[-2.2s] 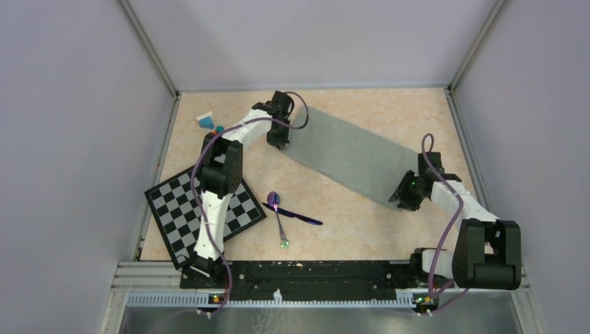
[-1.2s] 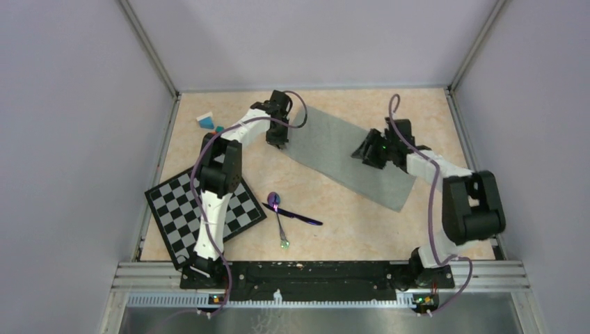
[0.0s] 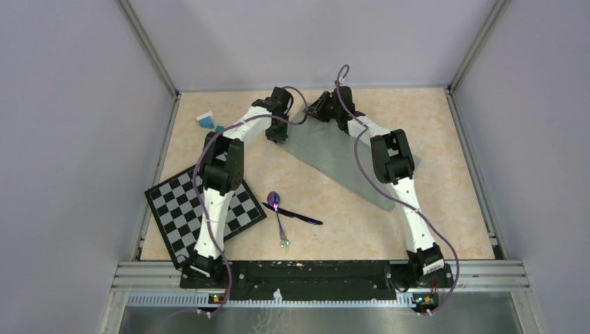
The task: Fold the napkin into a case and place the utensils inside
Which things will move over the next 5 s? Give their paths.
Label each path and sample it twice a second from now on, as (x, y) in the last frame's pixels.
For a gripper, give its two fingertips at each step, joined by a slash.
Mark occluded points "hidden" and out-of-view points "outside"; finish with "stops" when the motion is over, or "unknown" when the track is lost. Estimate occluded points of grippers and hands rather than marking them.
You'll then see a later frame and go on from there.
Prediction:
robot's left gripper: (276, 142)/(280, 143) (262, 136)/(281, 138) (270, 136)/(285, 139) (269, 163)/(279, 163) (277, 159)/(289, 157) (282, 155)/(294, 152) (300, 120)/(313, 116) (299, 112)/(309, 107) (287, 116)/(303, 107) (302, 135)/(318, 132) (292, 136)/(309, 135)
robot's right gripper: (305, 112)/(308, 114) (305, 111)/(312, 115) (330, 159)/(340, 162) (367, 180)/(380, 185) (348, 169)/(360, 173) (367, 187)/(379, 192) (376, 148)/(388, 155) (392, 148)/(402, 157) (403, 154)/(422, 166) (396, 170)/(414, 178) (397, 173)/(409, 178)

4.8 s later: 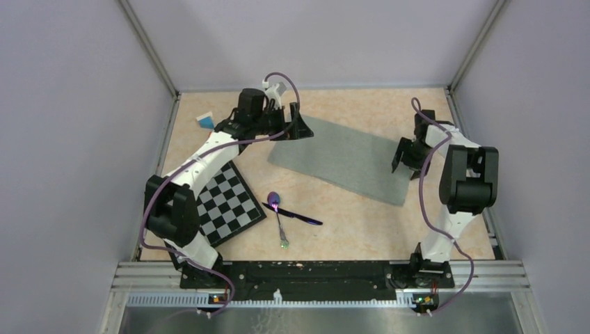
grey cloth napkin: (345, 161) (347, 160) (359, 163) (380, 168) (368, 167) (353, 164) (351, 162) (350, 162) (349, 160) stops
robot's left gripper: (295, 135)/(313, 134) (288, 138)/(306, 136) (287, 140)/(305, 139) (288, 143)/(305, 141) (285, 141)/(303, 139) (282, 140)/(299, 138) (281, 140)/(298, 138) (281, 140)/(297, 138) (280, 140)/(297, 137) (289, 150)/(305, 147) (305, 167)/(322, 167)
robot's right gripper: (394, 172)/(410, 179) (403, 174)/(405, 175) (421, 180)/(421, 180) (447, 175)/(448, 175) (381, 154)/(381, 153) (342, 151)/(342, 151) (335, 151)/(335, 151) (333, 150)/(333, 149) (324, 146)/(332, 144) (350, 141)/(370, 147) (360, 180)/(363, 181)

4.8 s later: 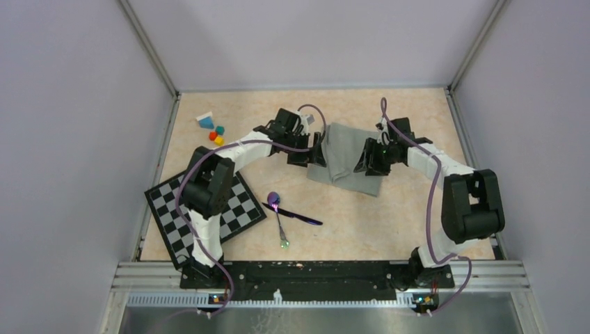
grey cloth napkin: (349, 159) (358, 157) (362, 156) (362, 156) (369, 169) (380, 177) (367, 168) (346, 163) stops
robot's left gripper: (308, 165)/(324, 164) (306, 162)/(323, 160) (314, 157)/(324, 152) (321, 141)/(330, 137) (312, 143)/(322, 139) (321, 155)/(336, 152) (321, 171)/(336, 169) (303, 171)/(317, 166) (305, 176)/(319, 170) (305, 176)/(319, 169) (310, 182)/(323, 177)
robot's right gripper: (356, 170)/(365, 173) (376, 179)/(378, 180) (343, 140)/(356, 141) (333, 143)/(338, 144) (333, 160)/(337, 161) (375, 164)/(391, 171) (371, 158)/(383, 162) (340, 150)/(356, 151) (338, 146)/(354, 148) (348, 167)/(364, 167) (358, 165)/(376, 167)

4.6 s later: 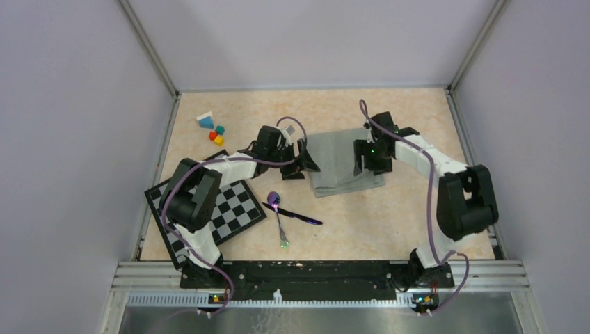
robot's left gripper: (306, 177)/(320, 170) (311, 184)/(323, 181) (311, 186)/(321, 183) (309, 187)/(321, 184) (311, 187)/(320, 185) (316, 185)/(318, 184) (315, 184)/(315, 184) (316, 184)/(316, 184) (316, 184)/(316, 184) (316, 184)/(316, 184) (322, 188)/(322, 188)
robot's right gripper: (355, 174)/(373, 174) (356, 160)/(373, 161) (347, 159)/(363, 159) (364, 173)/(381, 175) (370, 176)/(381, 180) (369, 180)/(381, 185) (372, 179)/(381, 184) (373, 179)/(381, 183) (373, 178)/(378, 181) (378, 177)/(378, 177) (381, 175)/(382, 175)

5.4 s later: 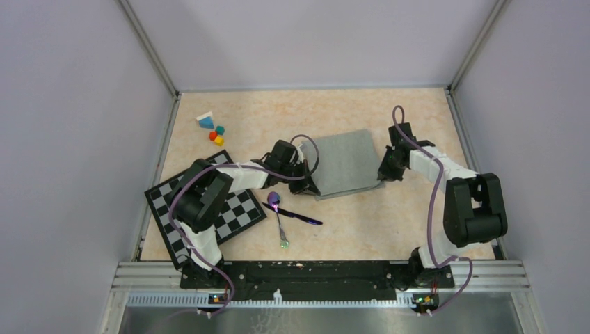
robot's left gripper: (320, 193)/(320, 193) (318, 194)/(319, 194) (320, 189)/(322, 188) (322, 198)/(322, 198) (320, 198)/(320, 198) (320, 197)/(320, 197) (319, 197)/(319, 197) (316, 184)/(322, 181) (330, 146)/(332, 145) (319, 154)/(322, 153) (313, 158)/(318, 156)
robot's right gripper: (381, 178)/(381, 179) (379, 182)/(380, 182) (369, 172)/(378, 175) (362, 179)/(371, 182) (322, 164)/(322, 164) (302, 166)/(302, 166) (297, 143)/(297, 143) (321, 130)/(326, 135) (347, 140)/(348, 141) (360, 143)/(362, 145) (358, 154)/(361, 157)

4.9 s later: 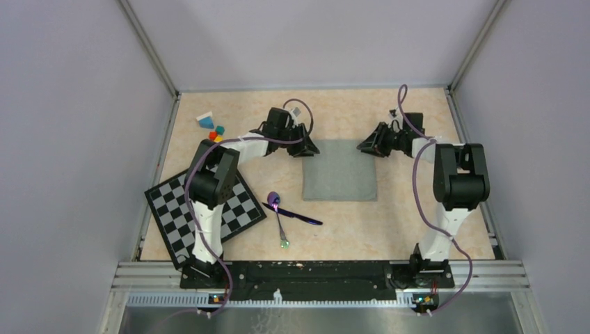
robot's left gripper: (314, 154)/(319, 152) (312, 168)/(318, 165) (314, 190)/(320, 187) (314, 193)/(323, 191) (314, 203)/(322, 200) stops
robot's right gripper: (358, 147)/(361, 150) (359, 162)/(363, 165) (356, 176)/(360, 178) (369, 177)/(378, 182) (373, 194)/(380, 197) (373, 195)/(379, 198) (373, 195)/(379, 197) (373, 194)/(380, 197) (373, 192)/(380, 195) (373, 192)/(376, 194) (374, 192)/(374, 192)

